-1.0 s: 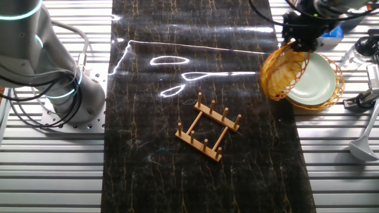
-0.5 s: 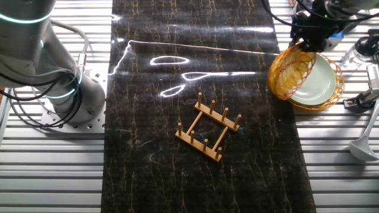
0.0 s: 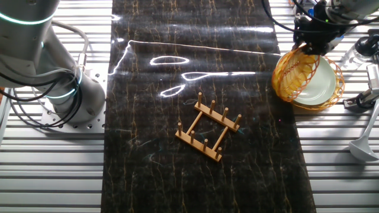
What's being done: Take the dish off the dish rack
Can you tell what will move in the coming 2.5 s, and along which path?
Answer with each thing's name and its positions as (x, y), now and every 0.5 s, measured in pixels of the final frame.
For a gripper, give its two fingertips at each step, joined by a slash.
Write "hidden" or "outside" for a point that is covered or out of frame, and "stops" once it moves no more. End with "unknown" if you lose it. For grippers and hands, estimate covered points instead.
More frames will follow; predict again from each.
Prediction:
gripper: (293, 52)/(294, 53) (294, 52)/(295, 53) (295, 52)/(296, 54) (292, 52)/(296, 55) (290, 43)/(298, 53) (271, 40)/(272, 42)

